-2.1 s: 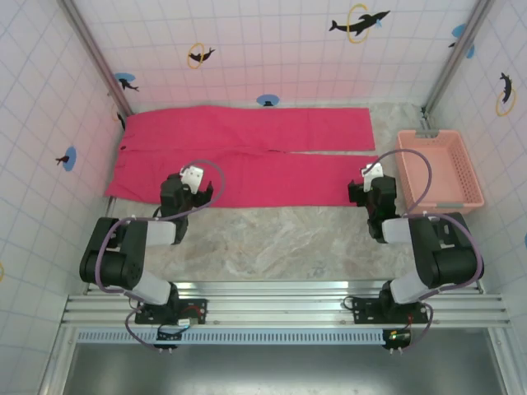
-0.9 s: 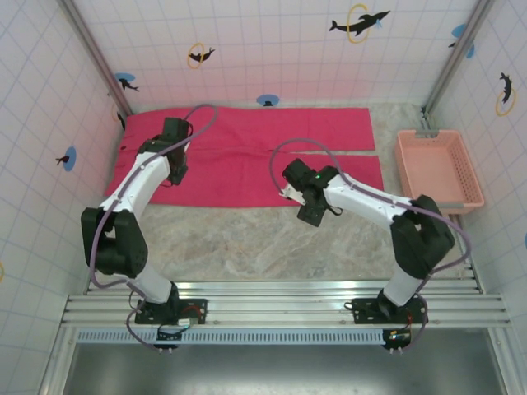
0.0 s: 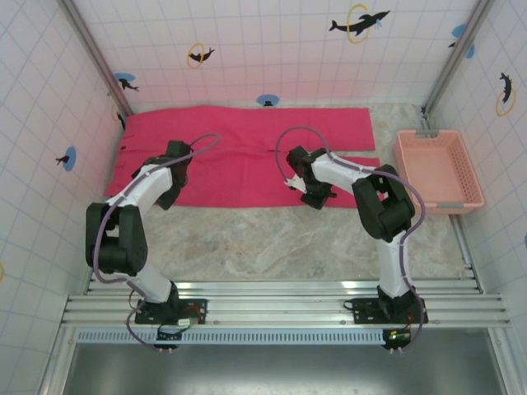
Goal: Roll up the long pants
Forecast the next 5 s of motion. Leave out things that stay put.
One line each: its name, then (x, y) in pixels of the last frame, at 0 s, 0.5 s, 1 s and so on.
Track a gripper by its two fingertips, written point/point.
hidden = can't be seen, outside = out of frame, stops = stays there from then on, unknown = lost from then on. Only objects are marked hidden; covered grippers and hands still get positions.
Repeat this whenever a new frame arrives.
pink long pants: (245, 157) (245, 157) (245, 157) (245, 158) (246, 163) (244, 153) (243, 147) stops
robot's left gripper: (136, 180)/(157, 200) (150, 196)/(165, 217) (151, 192)/(157, 200) (156, 196)/(156, 197) (152, 208)/(153, 208) (153, 159)/(154, 160) (158, 138)/(158, 138) (156, 130)/(161, 137) (152, 130)/(171, 147) (163, 142)/(166, 145) (163, 148)/(164, 148)
robot's right gripper: (321, 202)/(321, 201) (319, 201)/(319, 201) (321, 197)/(322, 197) (325, 194)/(325, 194) (339, 206)/(340, 206) (338, 155)/(339, 154) (332, 131)/(334, 128) (314, 111)/(319, 106) (344, 137)/(362, 131) (329, 159)/(342, 155) (332, 157)/(332, 157)

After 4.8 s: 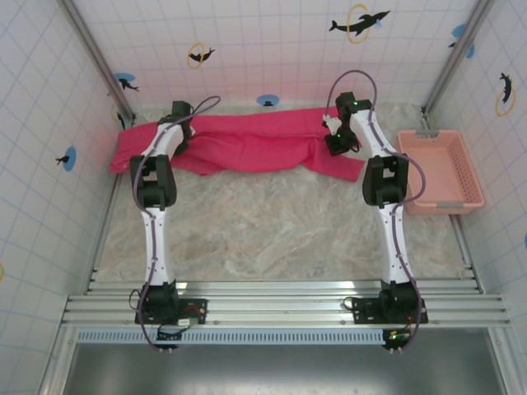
pink long pants: (241, 144) (241, 146) (241, 146) (240, 145) (239, 145) (238, 145) (244, 161) (246, 167) (241, 161) (236, 160) (234, 160)
robot's left gripper: (165, 147)/(166, 148) (158, 147)/(159, 148) (160, 156)/(161, 156) (160, 155)/(161, 156) (161, 156)/(161, 157) (152, 152)/(153, 152) (139, 178)/(140, 178) (131, 194)/(132, 194) (143, 170)/(143, 171) (150, 169)/(150, 170) (150, 166)/(152, 167)
robot's right gripper: (332, 154)/(332, 154) (331, 163)/(343, 159) (345, 163)/(359, 159) (357, 166)/(371, 166) (352, 168)/(353, 169) (361, 155)/(361, 155) (380, 157)/(380, 157) (402, 144)/(402, 144) (377, 95)/(377, 95) (350, 99)/(351, 99) (345, 86)/(345, 86)

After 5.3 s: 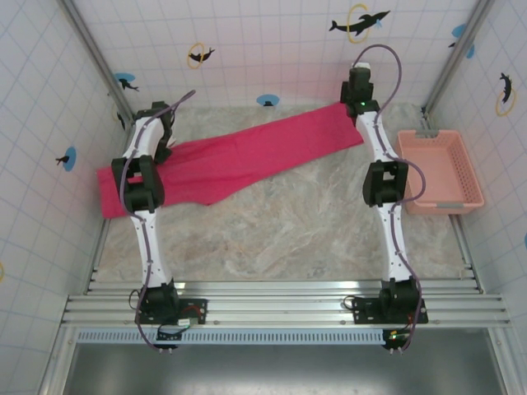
pink long pants: (232, 161) (233, 161) (233, 161) (233, 161) (237, 162) (246, 161) (236, 161) (231, 162) (231, 162) (251, 162) (277, 161)
robot's left gripper: (144, 159)/(152, 166) (128, 146)/(153, 157) (154, 192)/(182, 191) (157, 165)/(184, 162) (181, 170)/(206, 168) (204, 163)/(229, 160) (173, 167)/(197, 160) (172, 168)/(196, 161) (174, 168)/(198, 162) (205, 167)/(230, 165) (241, 164)/(264, 156)
robot's right gripper: (349, 85)/(364, 86) (331, 111)/(355, 109) (310, 128)/(335, 123) (312, 141)/(336, 137) (319, 150)/(344, 148) (352, 152)/(378, 158) (357, 168)/(383, 177) (351, 159)/(374, 171) (363, 156)/(363, 156) (363, 142)/(364, 143) (389, 109)/(391, 110)

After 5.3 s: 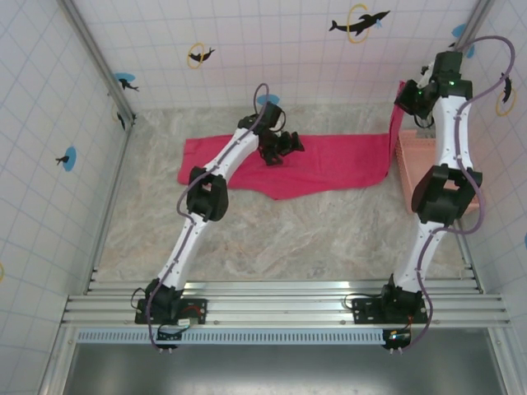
pink long pants: (292, 161) (287, 160) (272, 159) (261, 162) (259, 163) (258, 164) (258, 165) (258, 165) (260, 166) (268, 184) (261, 193)
robot's left gripper: (282, 163)/(302, 151) (260, 152)/(280, 140) (161, 168)/(185, 155) (165, 180)/(190, 169) (167, 182)/(191, 171) (160, 182)/(185, 173) (195, 171)/(221, 165) (208, 181)/(233, 174) (209, 176)/(234, 171) (228, 155)/(250, 148) (238, 150)/(259, 143)
robot's right gripper: (396, 102)/(397, 103) (377, 93)/(378, 94) (260, 91)/(262, 91) (222, 133)/(223, 134) (202, 149)/(207, 151) (218, 134)/(233, 141) (323, 144)/(344, 149) (318, 176)/(335, 179) (318, 185)/(319, 185) (280, 232)/(283, 232) (228, 229)/(247, 227)

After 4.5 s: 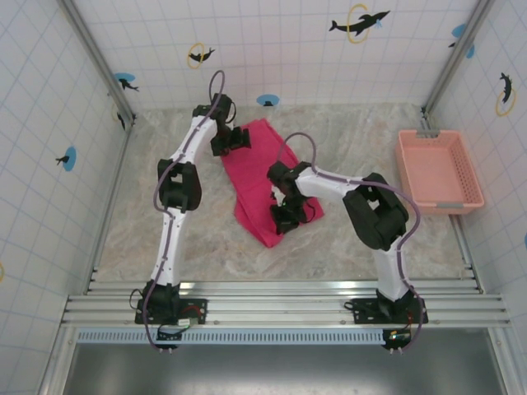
pink long pants: (268, 184) (261, 193) (260, 193) (260, 193) (259, 194) (258, 194) (258, 194) stops
robot's left gripper: (228, 155)/(251, 148) (238, 150)/(259, 143) (183, 103)/(209, 99) (175, 155)/(202, 151) (172, 163)/(199, 162) (176, 169)/(202, 172) (179, 168)/(205, 176) (179, 160)/(207, 168) (179, 162)/(207, 170) (182, 167)/(207, 176) (210, 183)/(211, 183)
robot's right gripper: (279, 232)/(282, 232) (229, 229)/(247, 226) (283, 222)/(295, 202) (292, 250)/(294, 228) (283, 254)/(283, 239) (268, 244)/(268, 241) (279, 250)/(281, 242) (286, 254)/(287, 238) (273, 253)/(273, 250) (268, 236)/(269, 235) (270, 230)/(271, 230)

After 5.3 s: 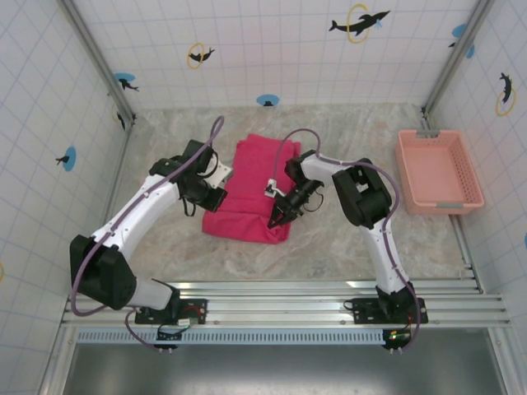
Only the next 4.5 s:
pink long pants: (255, 190) (255, 189) (258, 185) (261, 181) (262, 180) (263, 179) (263, 186) (264, 191) (268, 187) (273, 183)
robot's left gripper: (219, 203)/(219, 203) (232, 218)/(232, 218) (237, 222)/(237, 222) (240, 218)/(240, 218) (240, 218)/(240, 218) (242, 210)/(242, 210) (232, 198)/(237, 200) (216, 178)/(226, 180) (225, 177)/(234, 182) (242, 186)/(250, 190)
robot's right gripper: (270, 227)/(271, 227) (270, 225)/(271, 226) (280, 214)/(287, 214) (276, 232)/(282, 215) (273, 234)/(274, 218) (270, 225)/(270, 221) (258, 235)/(259, 234) (264, 209)/(265, 210) (280, 208)/(281, 209) (282, 204)/(283, 205)

